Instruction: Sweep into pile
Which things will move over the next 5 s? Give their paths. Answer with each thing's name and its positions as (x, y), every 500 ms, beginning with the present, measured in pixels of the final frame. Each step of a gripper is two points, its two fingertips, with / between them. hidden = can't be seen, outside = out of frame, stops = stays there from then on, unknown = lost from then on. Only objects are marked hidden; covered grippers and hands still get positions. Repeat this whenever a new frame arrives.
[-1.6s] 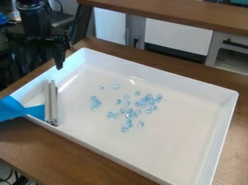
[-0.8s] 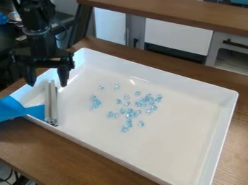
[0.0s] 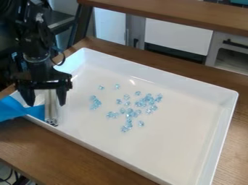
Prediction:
silver metal bar: (51, 103) (52, 104) (53, 104) (69, 104) (91, 107) (110, 106) (128, 106) (149, 107) (184, 113) (184, 113) (157, 116)
blue crystal beads: (129, 107) (129, 107) (129, 107) (129, 106) (130, 105) (139, 105) (147, 106) (154, 106) hidden (190, 107) (190, 107)
black robot gripper: (31, 106)/(62, 105) (38, 108)/(62, 108) (46, 110)/(61, 111) (61, 110)/(77, 111) (84, 113)/(100, 114) (102, 112)/(118, 113) (120, 112)/(136, 112) (141, 113)/(157, 113) (176, 119)/(193, 118) (176, 118)/(193, 118) (150, 122)/(166, 121)

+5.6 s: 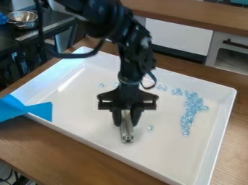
silver metal bar: (126, 120) (141, 117) (156, 114) (172, 111) (189, 110) (160, 91) (112, 80) (79, 81) (67, 84) (84, 87) (99, 86)
blue crystal beads: (190, 106) (189, 104) (187, 102) (186, 99) (194, 100) stops
white plastic tray: (130, 111) (128, 109) (127, 107) (125, 105) stops
black robot gripper: (118, 126)/(134, 126) (134, 123)/(150, 122) (150, 119)/(165, 118) (165, 116)/(181, 114) (183, 115)/(198, 114) (152, 98)/(168, 97) (105, 87)/(121, 88) (72, 86)/(86, 89) (59, 88)/(72, 91) (77, 91)/(90, 94) (91, 89)/(104, 93)

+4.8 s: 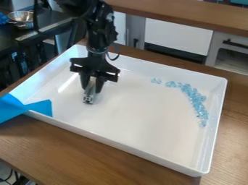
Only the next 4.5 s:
silver metal bar: (92, 85) (109, 86) (127, 87) (147, 91) (167, 97) (181, 100) (175, 106) (166, 113) (157, 120) (125, 118)
blue crystal beads: (195, 100) (195, 100) (195, 100) (196, 100) (197, 101) (201, 103) (203, 104) (205, 104) (206, 105) (207, 105)
black robot gripper: (84, 89)/(98, 93) (102, 90)/(114, 94) (119, 90)/(132, 94) (139, 93)/(153, 98) (159, 99)/(173, 103) (173, 102)/(188, 106) (168, 109)/(183, 111) (159, 116)/(175, 117) (150, 124)/(166, 123) (117, 124)/(134, 122)

